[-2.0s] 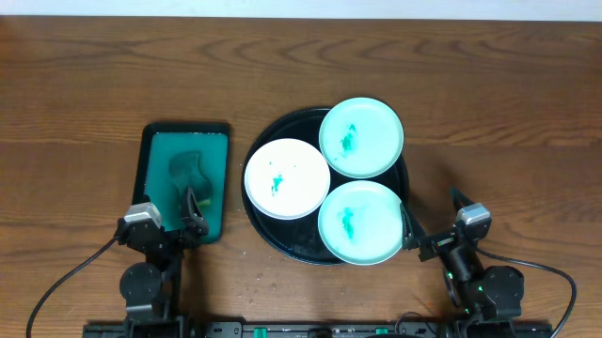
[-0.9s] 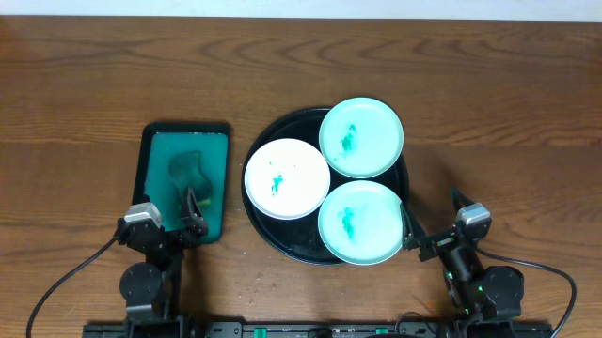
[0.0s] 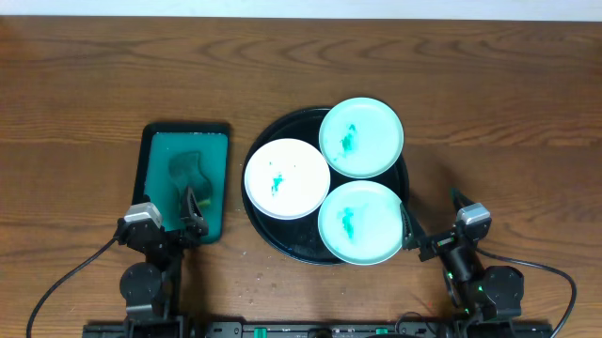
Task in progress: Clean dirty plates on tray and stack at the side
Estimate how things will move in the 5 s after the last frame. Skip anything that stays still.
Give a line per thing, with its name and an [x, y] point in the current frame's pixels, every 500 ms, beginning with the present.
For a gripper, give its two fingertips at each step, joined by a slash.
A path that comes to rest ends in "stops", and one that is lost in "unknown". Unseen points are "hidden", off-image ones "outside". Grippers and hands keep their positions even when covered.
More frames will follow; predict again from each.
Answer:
left gripper: [144, 193]/[189, 187] [144, 193]/[189, 187] [144, 190]/[189, 184] [146, 172]/[188, 170] [147, 159]/[187, 156] [148, 146]/[185, 143] [148, 134]/[184, 129] [149, 131]/[183, 127] [149, 131]/[183, 127] [149, 131]/[183, 127] [157, 165]/[197, 156]
right gripper: [403, 204]/[453, 190] [403, 204]/[453, 190] [402, 202]/[452, 188] [398, 196]/[448, 178] [372, 189]/[422, 175] [342, 183]/[392, 174] [311, 176]/[362, 173] [309, 173]/[358, 172] [310, 173]/[357, 170] [317, 176]/[343, 175] [318, 177]/[340, 176]

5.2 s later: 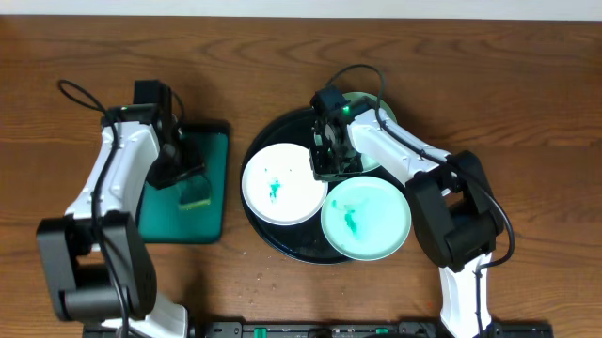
green and yellow sponge: [190, 180] [190, 180] [190, 180] [190, 180] [190, 180] [190, 180] [190, 180] [190, 180] [186, 173] [162, 133] [134, 95]
left gripper: [162, 182]/[203, 170] [165, 183]/[205, 169] [165, 183]/[206, 170] [166, 184]/[206, 171] [166, 183]/[205, 169] [167, 183]/[204, 171] [171, 182]/[201, 174] [177, 180]/[197, 176] [173, 173]/[193, 168] [151, 133]/[172, 130] [124, 99]/[144, 97]

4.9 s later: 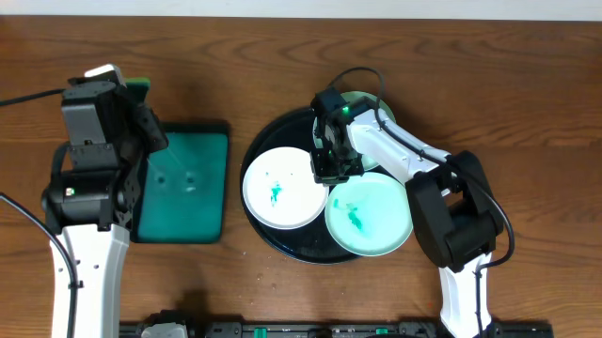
white plate: [286, 188] [286, 188] [286, 188] [286, 188] [286, 188] [286, 188] [286, 188] [287, 188] [283, 188] [273, 188] [278, 191]
mint green plate: [369, 214] [369, 214] [369, 214] [369, 214] [369, 214] [369, 214] [369, 214] [369, 214] [365, 216] [353, 223] [360, 222]
green and yellow sponge: [134, 96] [134, 94] [156, 124] [177, 155] [218, 166] [254, 177] [280, 187] [304, 190] [286, 186] [258, 185] [271, 191]
left gripper: [124, 100]/[144, 98] [124, 98]/[144, 96] [146, 125]/[166, 123] [167, 153]/[188, 151] [206, 165]/[223, 160] [243, 174]/[261, 172] [269, 182]/[289, 181] [290, 184]/[308, 184] [274, 182]/[293, 178] [248, 182]/[268, 179] [262, 185]/[281, 185]

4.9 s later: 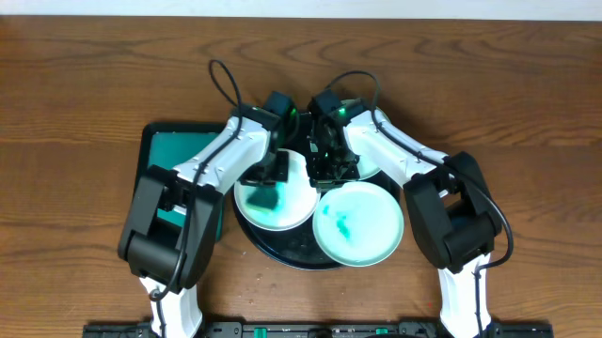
white plate: [277, 190] [283, 195] [283, 195] [279, 186] [296, 150] [296, 138] [280, 145] [298, 153] [325, 161] [323, 158] [311, 161]
mint green plate: [358, 223] [369, 214] stops
green and yellow sponge: [265, 189] [294, 201] [253, 182] [199, 168] [187, 165] [186, 165] [186, 166] [186, 165] [186, 163] [187, 162] [176, 161]
left gripper: [256, 183]/[276, 183] [285, 192]/[304, 192] [243, 174]/[263, 174] [191, 161]/[210, 160] [178, 159]/[198, 157] [178, 159]/[198, 157] [178, 159]/[198, 158] [178, 159]/[198, 157] [178, 158]/[198, 156] [178, 156]/[198, 155] [166, 156]/[186, 153]
right gripper: [313, 184]/[328, 185] [317, 184]/[332, 185] [317, 184]/[332, 185] [316, 177]/[331, 177] [339, 154]/[349, 157] [341, 146]/[348, 149] [326, 149]/[332, 152] [333, 156]/[342, 158] [346, 164]/[357, 163] [326, 170]/[337, 167] [313, 151]/[326, 161]

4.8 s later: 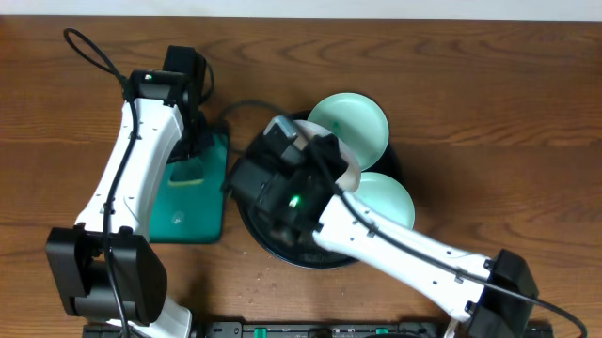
white plate: [319, 158] [298, 166] [302, 172] [304, 174] [303, 169] [338, 141] [402, 118] [428, 126] [428, 126] [430, 130] [464, 145]
green and yellow sponge: [187, 161] [160, 161] [167, 166] [175, 169] [183, 168] [190, 168] [192, 169] [193, 170] [194, 171] [194, 174] [198, 174]
left gripper: [178, 156]/[198, 154] [149, 157]/[168, 152] [155, 160]/[175, 156] [162, 162]/[183, 158] [171, 162]/[192, 158] [178, 161]/[198, 158] [181, 161]/[200, 159] [182, 162]/[201, 160] [183, 163]/[203, 160] stops
right gripper: [322, 150]/[337, 162] [301, 152]/[309, 160] [306, 151]/[315, 158] [312, 152]/[321, 158] [319, 158]/[330, 160] [368, 137]/[377, 140] [476, 115]/[485, 126] [509, 131]/[523, 146] [448, 148]/[465, 160] [453, 150]/[463, 158] [481, 158]/[491, 169]

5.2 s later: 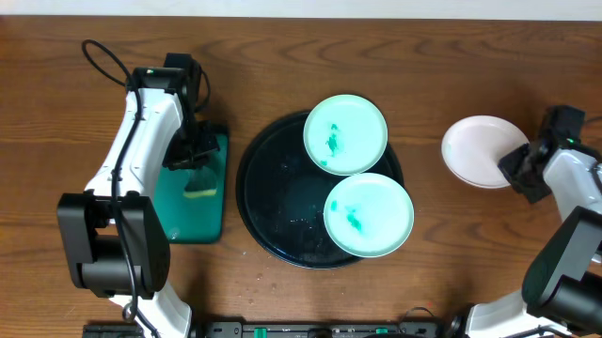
white plate: [485, 152] [494, 161] stops
mint green plate: [369, 215] [369, 215] [369, 215] [369, 215] [361, 213] [331, 209] [321, 205] stops
mint green plate: [345, 134] [345, 134] [345, 134] [345, 134] [342, 132] [344, 131] [343, 126] [343, 126] [343, 126] [343, 126] [339, 123]
green and yellow sponge: [200, 174] [201, 172] [201, 171] [202, 170] [202, 168] [202, 167] [198, 161] [190, 184] [190, 182] [226, 177] [263, 186]
left gripper: [189, 166]/[209, 163] [190, 165]/[210, 162] [190, 164]/[210, 162] [191, 164]/[211, 161] [191, 162]/[211, 159] [191, 161]/[211, 158] [188, 156]/[208, 154] [177, 179]/[198, 175] [177, 177]/[198, 173] [213, 174]/[231, 169] [252, 181]/[271, 178]
right gripper: [499, 163]/[508, 176] [507, 169]/[513, 181] [431, 178]/[444, 190] [401, 201]/[416, 208] [391, 210]/[405, 217] [362, 204]/[375, 209] [352, 200]/[365, 204] stops

